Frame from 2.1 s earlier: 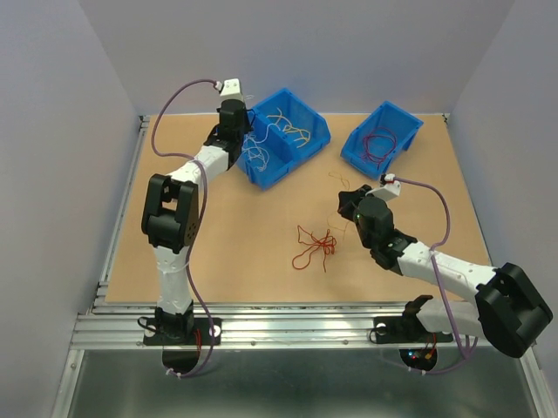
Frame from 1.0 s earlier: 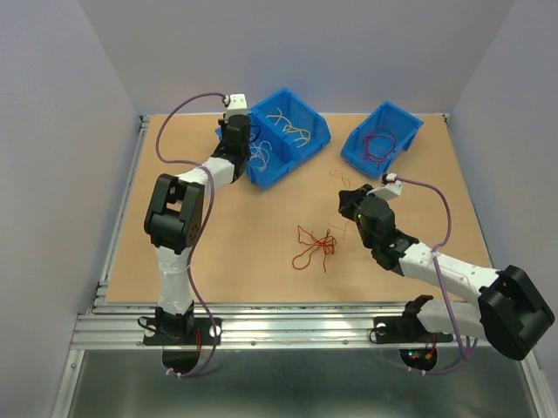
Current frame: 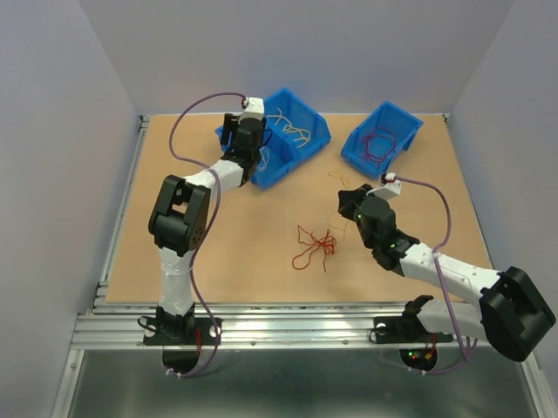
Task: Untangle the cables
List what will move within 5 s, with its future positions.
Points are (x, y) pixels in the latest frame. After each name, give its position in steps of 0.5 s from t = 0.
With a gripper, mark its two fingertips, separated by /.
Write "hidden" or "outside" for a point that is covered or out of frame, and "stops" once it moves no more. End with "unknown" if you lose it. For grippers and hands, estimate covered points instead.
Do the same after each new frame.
thin yellow cable: (340, 204) (340, 204) (340, 204) (333, 203) (330, 202) (318, 186) (289, 135) stops
robot's left gripper: (227, 129)/(249, 132) (236, 128)/(258, 137) (241, 144)/(260, 158) (242, 143)/(260, 157) (230, 147)/(252, 154) (229, 147)/(247, 153) (218, 147)/(238, 153) (216, 141)/(240, 147) (216, 144)/(240, 150) (247, 152)/(269, 169) (289, 189)/(298, 216)
robot's right gripper: (341, 190)/(341, 190) (340, 191)/(340, 191) (340, 190)/(340, 190) (330, 193)/(330, 193) (327, 192)/(327, 192) (319, 181)/(319, 181) (297, 124)/(297, 124) (290, 101)/(307, 107) (312, 104)/(334, 112) (320, 165)/(344, 171) (339, 180)/(362, 189)

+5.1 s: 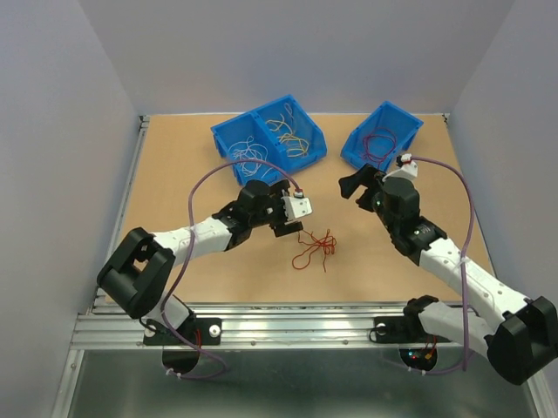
red cable: (316, 246) (317, 246) (316, 245) (314, 244) (314, 244) (313, 235) (309, 221) (303, 206) (299, 192) (298, 184) (301, 165)
robot's left gripper: (290, 194)/(297, 221) (299, 210)/(302, 235) (300, 224)/(300, 224) (297, 201)/(300, 219) (296, 216)/(298, 237) (297, 229)/(297, 229) (292, 203)/(292, 203) (284, 191)/(284, 191) (281, 182)/(281, 182) (263, 168)/(263, 168) (232, 152)/(232, 152)
robot's right gripper: (342, 179)/(364, 188) (349, 175)/(372, 186) (348, 176)/(369, 185) (321, 196)/(337, 197) (339, 182)/(358, 186) (341, 182)/(360, 186) (313, 199)/(329, 197) (308, 202)/(321, 198) (299, 213)/(312, 209) (317, 205)/(317, 205) (358, 185)/(358, 185)

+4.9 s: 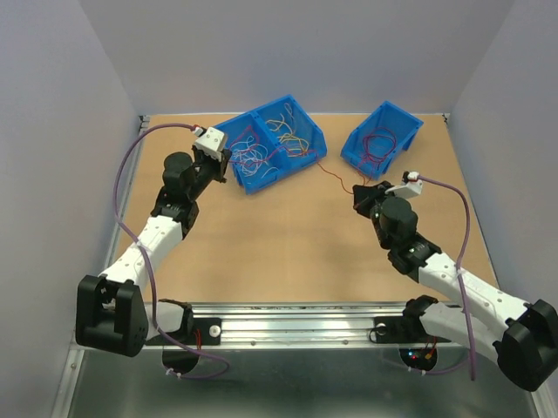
red cable: (301, 162) (303, 176) (306, 190) (309, 205) (310, 213) (313, 226) (326, 240) (326, 249) (324, 248) (318, 242) (319, 246)
robot's left gripper: (231, 151)/(231, 151) (235, 154)/(235, 154) (275, 176)/(275, 176) (292, 199)/(292, 199) (293, 201)/(293, 201) (300, 208)/(300, 208) (302, 208)/(302, 208) (300, 207)/(300, 207) (296, 204)/(296, 204) (285, 187)/(293, 203) (275, 173)/(287, 191)
robot's right gripper: (356, 185)/(356, 185) (359, 187)/(359, 187) (328, 196)/(328, 196) (314, 200)/(314, 200) (306, 209)/(307, 209) (299, 204)/(304, 203) (297, 201)/(304, 200) (296, 199)/(311, 196) (303, 206)/(311, 203) (310, 204)/(310, 204) (309, 217)/(335, 210)

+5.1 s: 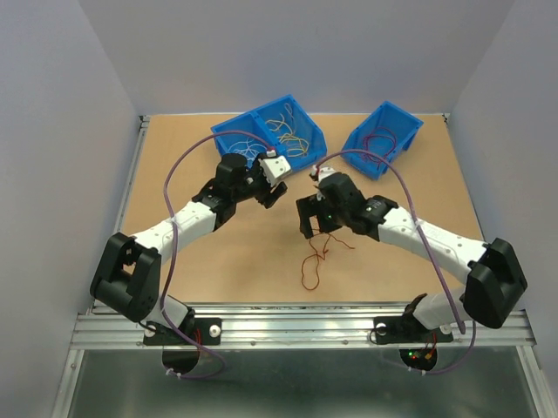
red cable: (319, 247) (318, 251) (315, 253) (315, 242) (347, 168) (360, 140) (370, 147) (376, 152) stops
robot's left gripper: (275, 173)/(287, 191) (275, 173)/(286, 192) (273, 171)/(285, 189) (270, 170)/(283, 187) (263, 164)/(277, 180) (263, 163)/(277, 180) (263, 163)/(277, 180) (263, 163)/(277, 180) (261, 166)/(276, 182) (257, 165)/(273, 181) (254, 162)/(270, 178)
robot's right gripper: (303, 227)/(328, 217) (309, 250)/(333, 236) (308, 243)/(319, 237) (316, 230)/(316, 230) (354, 147)/(354, 147) (379, 126)/(379, 126) (401, 136)/(401, 136) (393, 123)/(409, 138) (379, 114)/(400, 128) (338, 183)/(357, 186) (273, 242)/(301, 224)

